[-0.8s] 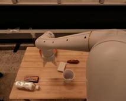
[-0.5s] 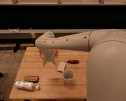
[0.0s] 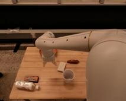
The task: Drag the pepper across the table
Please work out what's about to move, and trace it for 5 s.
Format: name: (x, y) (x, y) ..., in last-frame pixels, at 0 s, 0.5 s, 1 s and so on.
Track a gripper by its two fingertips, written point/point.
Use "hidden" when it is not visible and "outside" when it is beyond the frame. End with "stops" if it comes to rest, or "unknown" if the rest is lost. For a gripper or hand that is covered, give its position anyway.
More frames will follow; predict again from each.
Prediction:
robot's right gripper: (44, 66)/(57, 65) (44, 66)/(57, 65) (44, 66)/(57, 65) (45, 66)/(57, 65) (50, 59)/(61, 58) (61, 54)/(70, 56) (66, 55)/(75, 59) (71, 55)/(78, 61) (71, 57)/(78, 63) (72, 59)/(78, 64) (72, 60)/(76, 63)

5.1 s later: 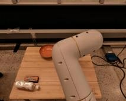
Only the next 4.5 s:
dark red pepper: hidden hidden hidden hidden hidden hidden hidden (69, 63) (70, 63) (71, 62)
robot's right gripper: (73, 61)/(75, 62) (71, 61)/(71, 61) (68, 60)/(69, 60) (65, 60)/(66, 61) (64, 60)/(65, 61) (67, 60)/(67, 60) (68, 59)/(69, 59) (67, 59)/(68, 59) (69, 59)/(69, 59) (68, 59)/(73, 58)

